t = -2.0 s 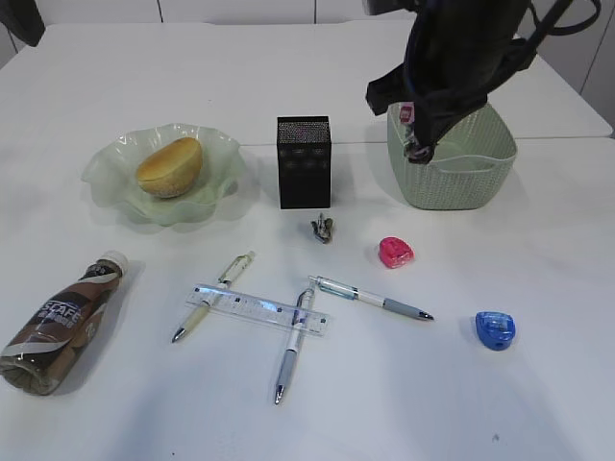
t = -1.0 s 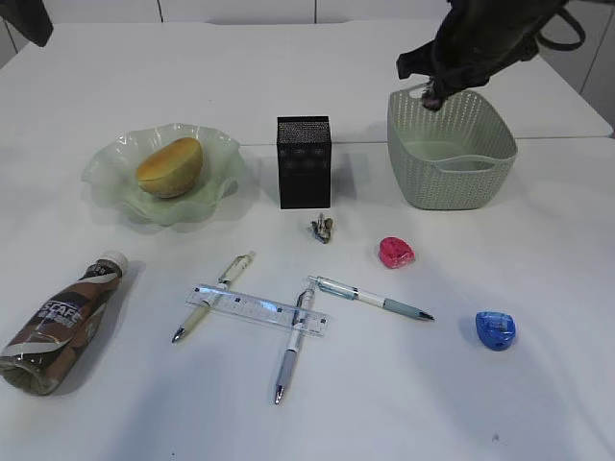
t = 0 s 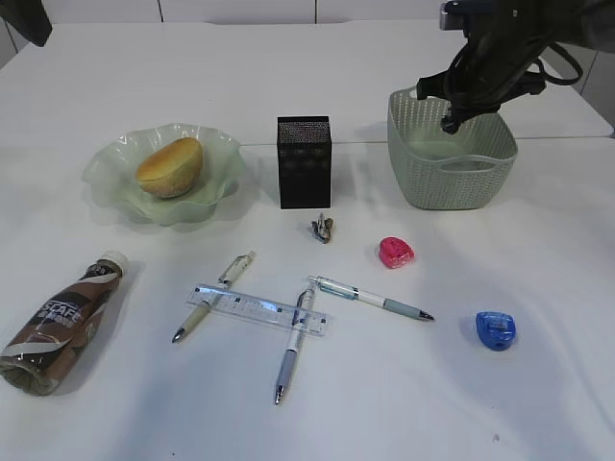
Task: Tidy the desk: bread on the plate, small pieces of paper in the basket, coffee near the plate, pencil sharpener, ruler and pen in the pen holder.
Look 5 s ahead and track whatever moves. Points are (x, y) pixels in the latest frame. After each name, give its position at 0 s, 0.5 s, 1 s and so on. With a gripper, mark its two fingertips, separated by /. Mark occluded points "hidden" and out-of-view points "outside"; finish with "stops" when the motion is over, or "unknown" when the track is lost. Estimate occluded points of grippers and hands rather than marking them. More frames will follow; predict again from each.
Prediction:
robot's left gripper: outside/(38, 34) outside/(38, 34) outside/(47, 33) (7, 34)/(55, 33) (7, 34)/(55, 33) (7, 34)/(55, 33) (6, 34)/(53, 33) outside/(46, 34) stops
robot's right gripper: (459, 117)/(461, 117) (444, 119)/(477, 118) (440, 78)/(477, 81) (431, 88)/(470, 93) (337, 139)/(377, 134) (324, 171)/(361, 165) (316, 199)/(346, 186) (312, 214)/(337, 197) (314, 225)/(334, 204) (321, 225)/(337, 201) (321, 222)/(337, 198)

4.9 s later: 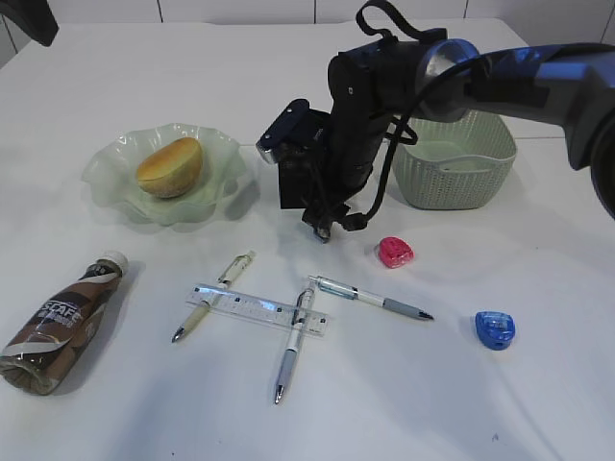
crumpled grey paper: (322, 228) (322, 228) (322, 228) (322, 228) (322, 228) (322, 228) (322, 229) (326, 236) (333, 250) (333, 251) (320, 213)
robot's right gripper: (322, 222)/(338, 197) (319, 227)/(335, 203) (314, 224)/(330, 200) (314, 231)/(330, 208) (315, 239)/(330, 216) (317, 235)/(327, 220) (316, 237)/(323, 227) (323, 238)/(324, 236) (329, 252)/(330, 251) (333, 255)/(334, 254) (318, 212)/(318, 212)

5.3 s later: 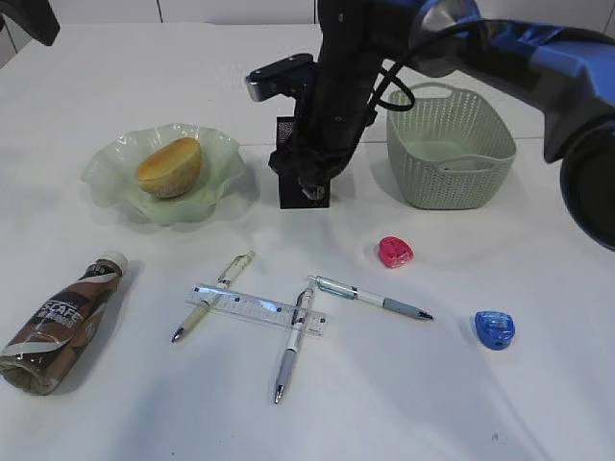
crumpled grey paper: (312, 188) (338, 125) (411, 89) (469, 88) hidden hidden hidden hidden hidden hidden hidden
robot's left gripper: (3, 33)/(47, 34) (3, 33)/(46, 34) (3, 33)/(46, 34) (12, 34)/(55, 33) (14, 34)/(57, 33) (16, 35)/(59, 32) (16, 35)/(59, 32) (20, 35)/(63, 32) (28, 35)/(71, 31) (28, 36)/(70, 32) (13, 182)/(65, 182)
robot's right gripper: (311, 187)/(312, 186) (332, 128)/(333, 127) (416, 80)/(417, 80) (476, 78)/(478, 78) (482, 91)/(487, 90) (469, 93)/(500, 88) (483, 54)/(519, 51) (521, 0)/outside outside (604, 102)/outside outside

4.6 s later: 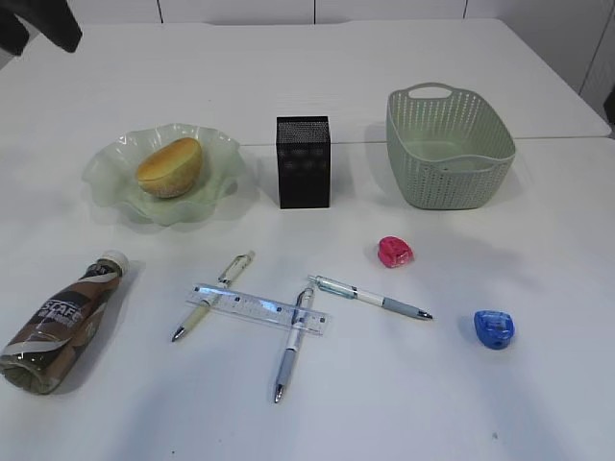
brown coffee bottle: (62, 325) (62, 325) (62, 325) (62, 325) (62, 325) (61, 325) (59, 326) (56, 325) (50, 253) (36, 186) (50, 175)
robot's left gripper: (28, 48)/(70, 44) (13, 186)/(65, 187) (35, 247)/(88, 252) (52, 279)/(102, 284) (64, 297)/(112, 302) (67, 312)/(114, 318) (77, 316)/(102, 319) (71, 319)/(95, 322) (68, 245)/(94, 247) (46, 170)/(73, 171) (53, 151)/(79, 153)
robot's right gripper: (608, 110)/outside outside stops

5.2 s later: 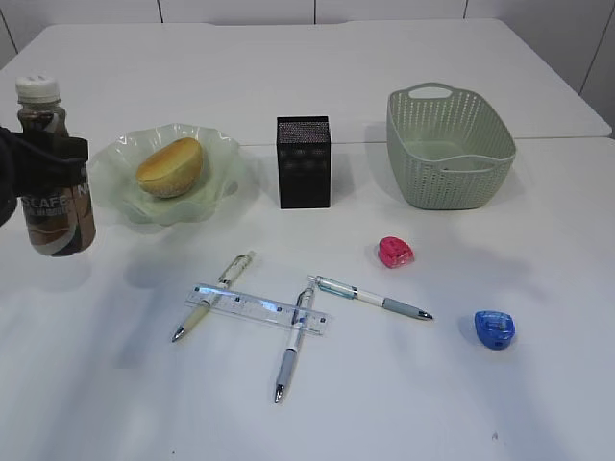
brown coffee bottle: (55, 171) (63, 158) (87, 194) (99, 220) (107, 216) stops
robot's left gripper: (50, 144)/(77, 146) (54, 134)/(80, 134) (78, 174)/(103, 175) (92, 199)/(116, 200) (99, 194)/(123, 196) (96, 192)/(133, 194) (87, 169)/(128, 172) (75, 129)/(119, 135) (43, 97)/(91, 108) outside/(21, 64) outside
robot's right gripper: outside outside outside outside outside outside outside outside outside outside (602, 160)/outside

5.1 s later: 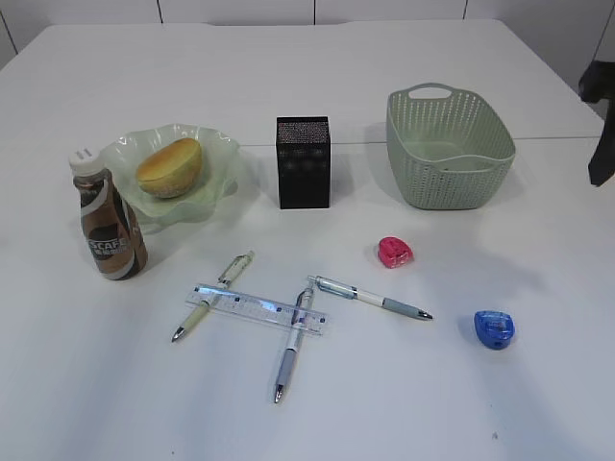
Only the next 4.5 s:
robot's right gripper: (595, 174)/outside (541, 254)/(593, 264) (532, 257)/(582, 264) (500, 271)/(551, 278) (481, 302)/(532, 305) (473, 312)/(521, 315) (471, 324)/(519, 327) (471, 326)/(519, 329) (473, 334)/(521, 337) (472, 332)/(520, 334)

